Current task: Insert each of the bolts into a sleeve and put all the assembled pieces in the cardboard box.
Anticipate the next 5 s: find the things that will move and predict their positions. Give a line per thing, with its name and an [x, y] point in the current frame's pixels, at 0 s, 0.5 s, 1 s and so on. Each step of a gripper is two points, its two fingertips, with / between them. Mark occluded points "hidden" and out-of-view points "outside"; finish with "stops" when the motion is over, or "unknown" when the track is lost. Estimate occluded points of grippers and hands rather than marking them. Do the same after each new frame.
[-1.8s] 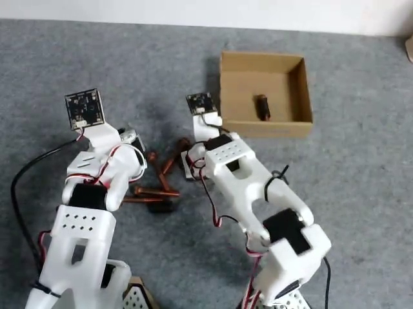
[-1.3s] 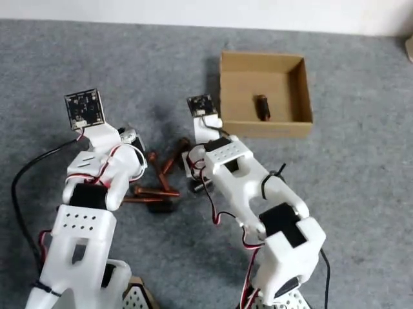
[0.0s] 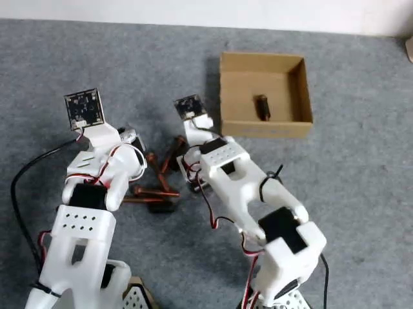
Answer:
copper bolt: [159, 172] [159, 172] [159, 172] [159, 172] [159, 172] [159, 173] [159, 174] [159, 174] [158, 175] [157, 176] [165, 161]
black sleeve: hidden [247, 160] [250, 164] [255, 171] [259, 176] stops
left gripper: [120, 130]/[128, 126] [128, 136]/[139, 130] [136, 147]/[148, 141] [143, 161]/[157, 156] [148, 173]/[164, 168] [145, 170]/[162, 169] [145, 170]/[160, 169] [144, 170]/[159, 168] [144, 169]/[157, 166] [146, 168]/[156, 165] [156, 154]/[167, 151]
right gripper: [205, 171]/[193, 178] [241, 165]/[226, 170] [258, 167]/[242, 169] [263, 173]/[247, 175] [267, 178]/[251, 180] stops

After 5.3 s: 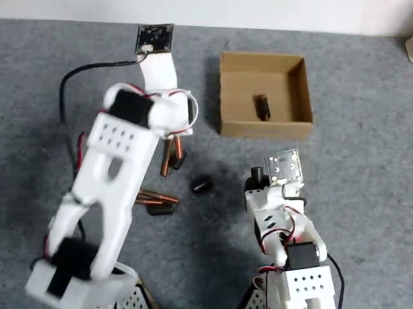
copper bolt: [176, 137] [166, 174] [184, 160] [192, 149] [195, 151] [190, 148] [189, 149] [184, 149] [183, 155] [193, 159] [196, 161]
black sleeve: [257, 177] [241, 174] [228, 173] [220, 173] [215, 178] [207, 185] [206, 185] [204, 185] [205, 185] [209, 182] [211, 181]
left gripper: [169, 130]/[181, 128] [161, 164]/[174, 162] [173, 153]/[189, 152] [176, 140]/[196, 138] [177, 143]/[197, 139] [173, 141]/[192, 136] [171, 142]/[190, 136] [165, 142]/[185, 136] [166, 147]/[186, 142] [178, 151]/[196, 146] [181, 152]/[199, 148]
right gripper: [265, 178]/[249, 181] [249, 176]/[234, 180] [236, 173]/[221, 178] [227, 172]/[213, 179] [222, 177]/[209, 183] [213, 185]/[201, 191] [212, 182]/[199, 190] [210, 182]/[196, 191] [211, 182]/[196, 191] [214, 177]/[201, 185] [216, 177]/[202, 185]

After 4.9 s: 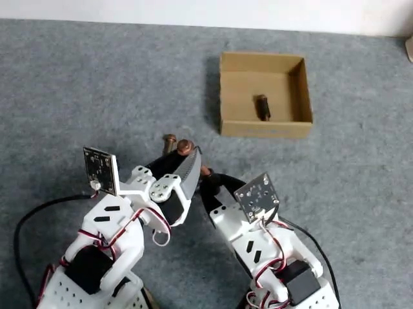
copper bolt: [196, 160] [198, 164] [201, 171] [205, 175] [217, 174] [228, 172] [246, 147] [273, 102] [285, 102] hidden hidden
black sleeve: [212, 180] [207, 186] [206, 183] [207, 180] [218, 177] [228, 173] [246, 147] [273, 100] [285, 100] hidden hidden
left gripper: [180, 152]/[198, 147] [185, 154]/[202, 151] [189, 160]/[222, 161] [191, 163]/[233, 167] [174, 156]/[213, 155] [158, 149]/[193, 143] [151, 143]/[183, 137] stops
right gripper: [217, 176]/[203, 183] [213, 180]/[199, 190] [213, 180]/[199, 188] [214, 178]/[200, 186] [225, 172]/[211, 179] [235, 167]/[221, 172] [253, 144]/[238, 149] [281, 98]/[266, 100] [293, 98]/[279, 98] [297, 104]/[276, 104] [305, 85]/[279, 84]

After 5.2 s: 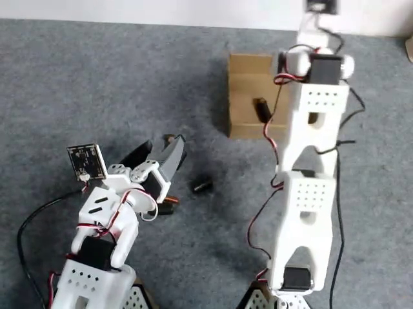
left gripper: [150, 142]/[183, 136] [140, 141]/[173, 133] [135, 141]/[167, 130] [125, 139]/[156, 125] [111, 134]/[142, 118] [106, 141]/[134, 124] [103, 142]/[129, 124] [103, 142]/[129, 124] [106, 144]/[132, 127] [112, 148]/[138, 133] [125, 160]/[153, 154]
right gripper: [310, 74]/[282, 72] [274, 93]/[244, 98] [257, 136]/[226, 144] [246, 168]/[220, 181] [223, 181]/[202, 201] [212, 182]/[202, 205] [203, 177]/[201, 201] [200, 178]/[203, 194] [204, 175]/[203, 188] [212, 168]/[203, 180] [242, 182]/[231, 191]

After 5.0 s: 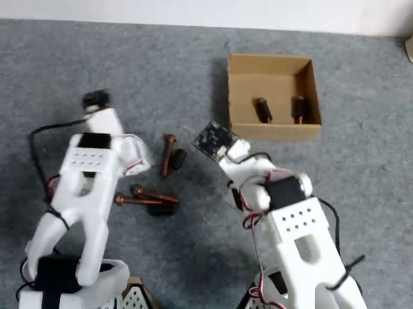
copper bolt: [167, 155] hidden [167, 155] [167, 155] [165, 155] [161, 155] [157, 155] [149, 158] [146, 151] [161, 139] [181, 136]
black sleeve: hidden hidden hidden hidden hidden hidden hidden hidden hidden [215, 180] [204, 186]
left gripper: [126, 161]/[154, 155] [157, 160]/[186, 160] [158, 157]/[187, 159] [154, 149]/[182, 151] [156, 149]/[179, 152] [155, 149]/[171, 151] [152, 149]/[163, 150] [144, 151]/[155, 152] [140, 147]/[153, 148] [155, 133]/[168, 132] [175, 130]/[188, 127]
right gripper: [244, 183]/[233, 192] [244, 198]/[232, 206] [242, 199]/[231, 207] [241, 201]/[230, 210] [241, 201]/[230, 211] [241, 201]/[230, 211] [241, 202]/[230, 211] [239, 201]/[228, 210] [232, 190]/[220, 198] [220, 172]/[206, 181] [209, 178]/[194, 186]

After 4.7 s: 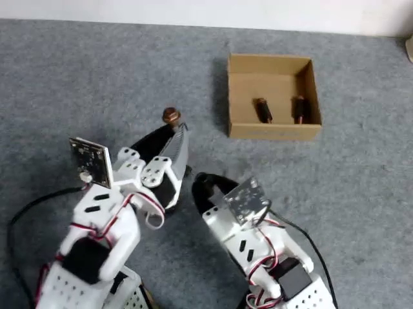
copper bolt: [177, 133] [184, 138] [206, 156] [207, 156] [208, 154] [204, 153] [204, 154] [202, 153] [204, 160] [209, 168] [223, 180]
black sleeve: [205, 185] [203, 187] [214, 180] [214, 180] [211, 183] [211, 184] [211, 184] [211, 184] [212, 186] [217, 183] [223, 180]
left gripper: [170, 127]/[185, 124] [178, 132]/[191, 129] [199, 149]/[212, 149] [200, 150]/[212, 149] [201, 147]/[214, 147] [197, 146]/[210, 145] [197, 146]/[209, 145] [195, 147]/[207, 145] [197, 153]/[210, 152] [203, 161]/[216, 159] [213, 164]/[242, 171]
right gripper: [210, 177]/[196, 186] [208, 178]/[194, 187] [219, 171]/[205, 181] [220, 171]/[206, 181] [217, 174]/[203, 183] [216, 174]/[202, 184] [216, 174]/[202, 184] [216, 175]/[203, 184] [217, 177]/[204, 186] [224, 173]/[211, 182] [230, 171]/[216, 176]

